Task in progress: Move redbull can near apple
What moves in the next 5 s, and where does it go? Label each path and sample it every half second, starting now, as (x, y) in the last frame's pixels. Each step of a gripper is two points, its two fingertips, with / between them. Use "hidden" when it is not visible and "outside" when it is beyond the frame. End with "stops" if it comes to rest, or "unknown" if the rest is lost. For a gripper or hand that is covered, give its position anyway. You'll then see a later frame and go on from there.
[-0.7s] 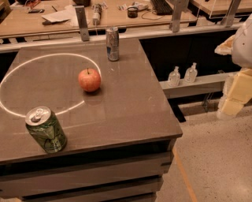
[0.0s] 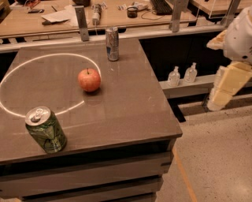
robot gripper: (212, 107)/(208, 45) (174, 82)/(176, 30) (151, 69)/(159, 21) (137, 62)/(148, 18) (122, 56)/(137, 16) (110, 49)/(129, 16) (105, 45)/(128, 19) (102, 42)/(123, 23) (104, 36)/(115, 24) (105, 32)/(110, 23) (104, 35)/(109, 25)

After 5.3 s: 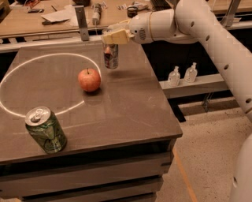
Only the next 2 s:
silver and blue Red Bull can: (110, 49) (108, 57) (106, 65) stops
robot gripper: (103, 39)/(108, 28) (100, 48)/(106, 37) (97, 57)/(103, 45) (102, 60)/(110, 40) (112, 69)/(125, 28)

